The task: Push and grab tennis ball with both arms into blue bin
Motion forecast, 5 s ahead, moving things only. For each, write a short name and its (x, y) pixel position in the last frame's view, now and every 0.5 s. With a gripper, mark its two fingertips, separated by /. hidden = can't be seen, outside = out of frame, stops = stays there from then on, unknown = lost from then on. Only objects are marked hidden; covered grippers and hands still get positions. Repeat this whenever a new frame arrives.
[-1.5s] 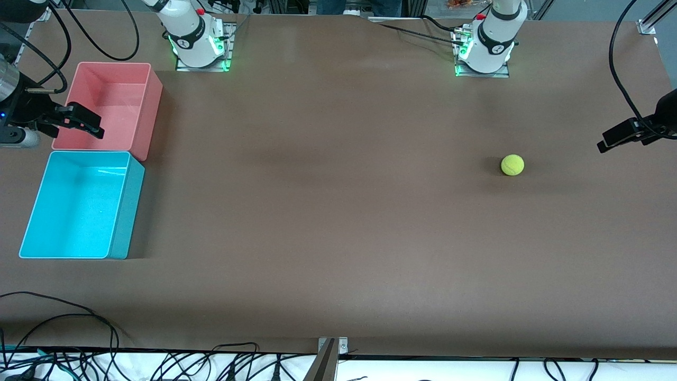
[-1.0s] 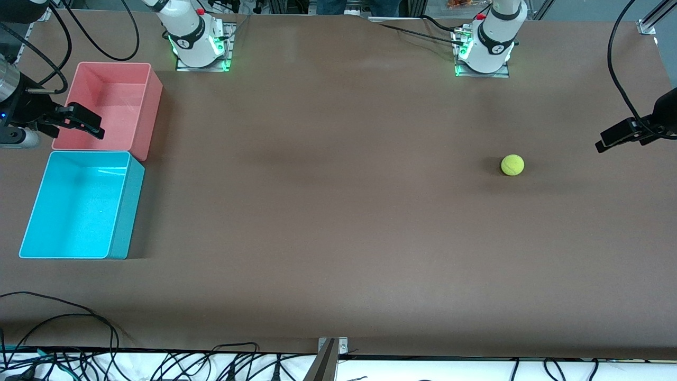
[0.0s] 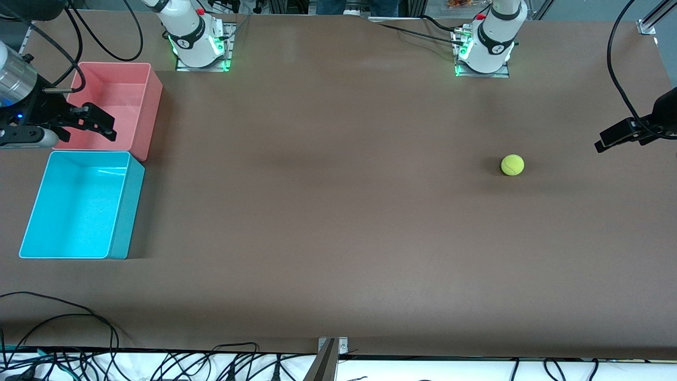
robot's left gripper: (600, 147)/(639, 140) (600, 147)/(639, 140) (599, 147)/(639, 140) (598, 146)/(637, 140) (598, 146)/(637, 140) (599, 146)/(638, 140) (597, 148)/(637, 141) (601, 150)/(625, 144) (607, 152)/(608, 152) (591, 167)/(591, 166) (568, 176)/(568, 176)
robot's right gripper: (71, 138)/(113, 137) (82, 139)/(125, 137) (81, 133)/(123, 131) (77, 128)/(120, 127) (79, 128)/(122, 127) (83, 128)/(126, 126) stops

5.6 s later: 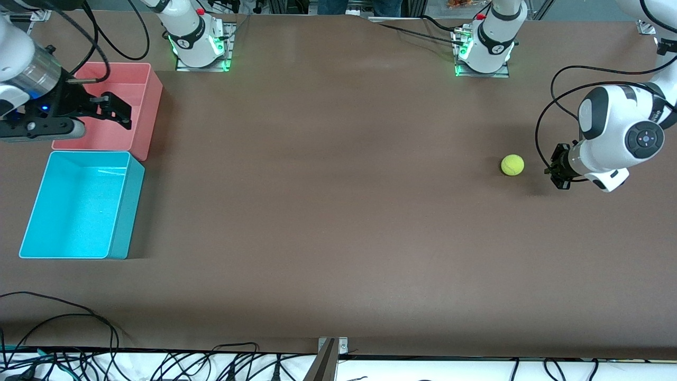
yellow tennis ball: (512, 165) (512, 165) (512, 165) (512, 165) (487, 162) (445, 157) (360, 142) (274, 127) (218, 115) (205, 107) (192, 99)
robot's left gripper: (547, 172)/(547, 172) (547, 166)/(547, 166) (536, 163)/(536, 163) (552, 161)/(552, 161) (562, 163)/(562, 162) (506, 165)/(506, 164) (540, 172)/(540, 171) (585, 176)/(585, 176) (604, 178)/(604, 177) (599, 173)/(608, 172) (581, 174)/(621, 168)

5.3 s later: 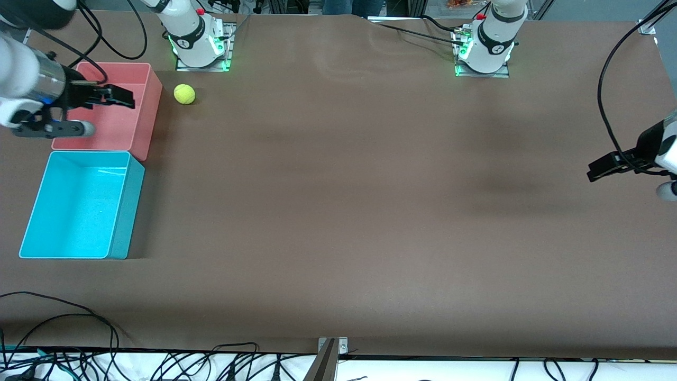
yellow tennis ball: (184, 94) (183, 95) (182, 95) (182, 95) (182, 95) (182, 95) (182, 95) (172, 111) (153, 131) (112, 156) (94, 178)
robot's left gripper: (593, 176)/(634, 169) (602, 174)/(645, 166) (598, 171)/(637, 162) (590, 157)/(628, 149) (581, 154)/(621, 147) (581, 152)/(624, 146) (574, 149)/(618, 148) stops
robot's right gripper: (94, 105)/(132, 104) (126, 102)/(159, 102) (154, 103)/(183, 102) (164, 99)/(191, 98) (167, 96)/(193, 95) (168, 94)/(194, 93) (172, 93)/(190, 92) (166, 107)/(184, 107) (143, 128)/(165, 127) (96, 155)/(121, 152) (82, 177)/(104, 172)

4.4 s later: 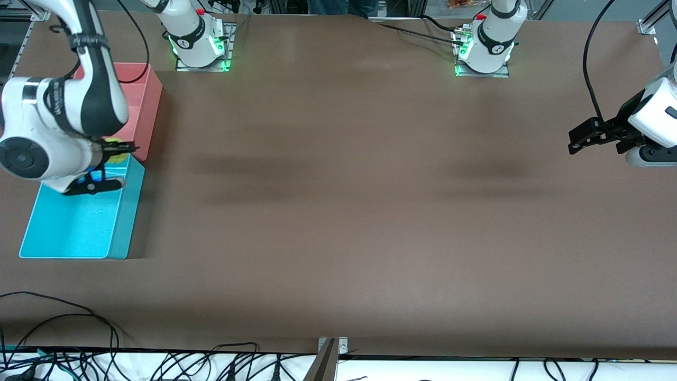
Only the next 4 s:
yellow tennis ball: (116, 151) (92, 177) (101, 181) (109, 185) stops
robot's right gripper: (102, 149)/(127, 147) (80, 175)/(103, 170) (93, 178)/(113, 173) (85, 181)/(113, 174) (59, 163)/(91, 154) (68, 157)/(106, 148) (63, 152)/(104, 145) (73, 157)/(114, 150) (58, 121)/(99, 119)

